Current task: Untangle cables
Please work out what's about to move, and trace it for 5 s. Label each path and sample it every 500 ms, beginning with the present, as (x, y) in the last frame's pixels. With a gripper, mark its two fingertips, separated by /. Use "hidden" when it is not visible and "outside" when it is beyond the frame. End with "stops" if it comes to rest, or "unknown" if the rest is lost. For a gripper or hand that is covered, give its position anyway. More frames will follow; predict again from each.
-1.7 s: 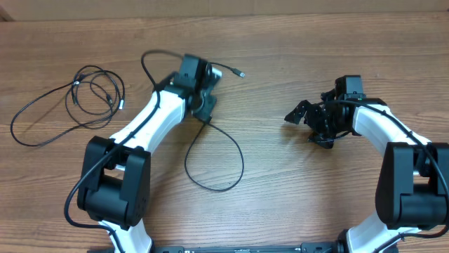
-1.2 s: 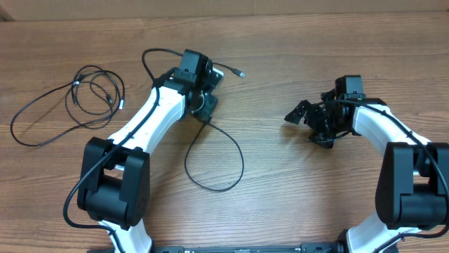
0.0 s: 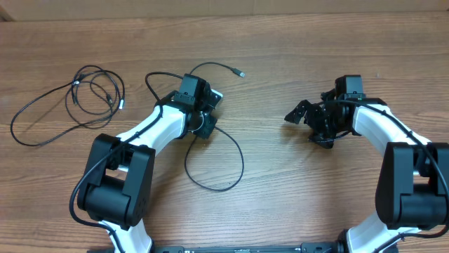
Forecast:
short black USB cable: (212, 129) (212, 129) (212, 129) (213, 124) (213, 117) (213, 111) (213, 111) (212, 111) (210, 111) stops
robot's left gripper: (202, 122)/(212, 127) (203, 122)/(213, 127) (205, 130)/(206, 130) (209, 91)/(209, 91) (211, 61)/(212, 62) (197, 59)/(222, 68) (188, 75)/(215, 83) (191, 89)/(212, 96) (184, 92)/(206, 97) (178, 93)/(203, 98) (172, 88)/(197, 93)

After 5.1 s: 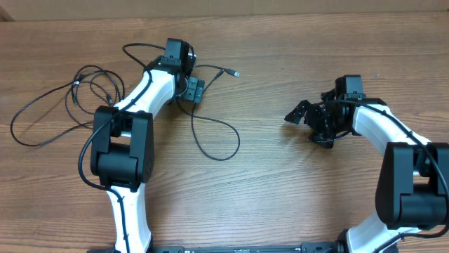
short black USB cable: (208, 111) (208, 111) (208, 111) (208, 111) (208, 111) (208, 115) (206, 122) (205, 129) (204, 131) (203, 130) (202, 128)
robot's left gripper: (171, 87)/(198, 93) (173, 89)/(199, 94) (175, 93)/(197, 97) (178, 95)/(199, 101) (178, 96)/(205, 103) (194, 103)/(201, 105) (195, 117)/(195, 118) (177, 128)/(177, 128) (182, 133)/(196, 135) (181, 150)/(199, 146) (177, 151)/(193, 141)

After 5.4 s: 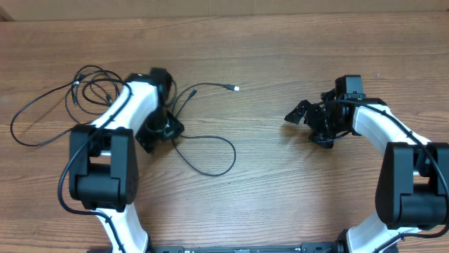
short black USB cable: (200, 127) (200, 127) (202, 127) (202, 128) (201, 123) (201, 114) (202, 106) (204, 112) stops
robot's left gripper: (155, 153)/(174, 140) (167, 139)/(184, 127) (176, 133)/(178, 132) (178, 134)/(178, 134) (179, 119)/(179, 119) (180, 108)/(180, 108) (186, 86)/(186, 86) (196, 91)/(215, 98) (205, 67)/(212, 69) (219, 50)/(229, 51) (233, 64)/(240, 65)

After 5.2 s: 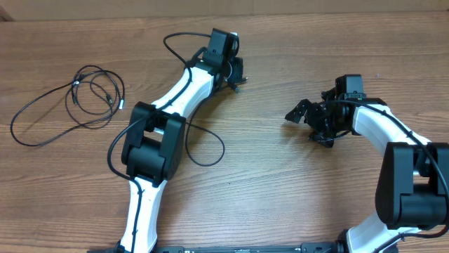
short black USB cable: (205, 115) (203, 120) (197, 130) (194, 134) (194, 134) (194, 134) (193, 133) (190, 131) (179, 117) (133, 66) (95, 51)
robot's left gripper: (231, 67)/(238, 68) (231, 92)/(233, 92) (226, 130)/(226, 130) (220, 123)/(221, 123) (210, 122)/(229, 122) (211, 131)/(223, 130) (216, 128)/(217, 128) (215, 130)/(215, 130) (186, 106)/(187, 106) (140, 61)/(140, 61) (104, 66)/(104, 66)

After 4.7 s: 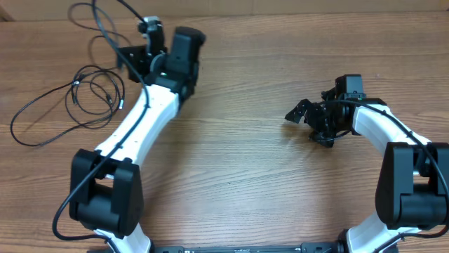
short black USB cable: (107, 41) (87, 58) (70, 83) (63, 101) (62, 106) (62, 108) (58, 108) (56, 107) stops
robot's left gripper: (117, 53)/(117, 53) (102, 78)/(102, 78) (87, 99)/(87, 99) (74, 116)/(74, 116) (78, 127)/(80, 125) (79, 129)/(89, 121) (92, 131)/(118, 110) (111, 135)/(137, 115) (134, 130)/(161, 115) stops

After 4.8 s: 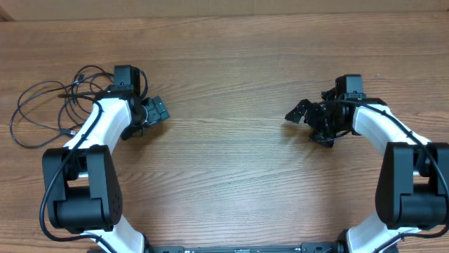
robot's right gripper: (288, 119)/(309, 136) (288, 119)/(309, 136) (288, 119)/(309, 136) (288, 119)/(309, 136) (275, 116)/(300, 128) (295, 115)/(323, 116) (306, 143)/(335, 140) (299, 172)/(327, 174) (294, 191)/(319, 193) (290, 194)/(314, 196) (297, 168)/(321, 156)

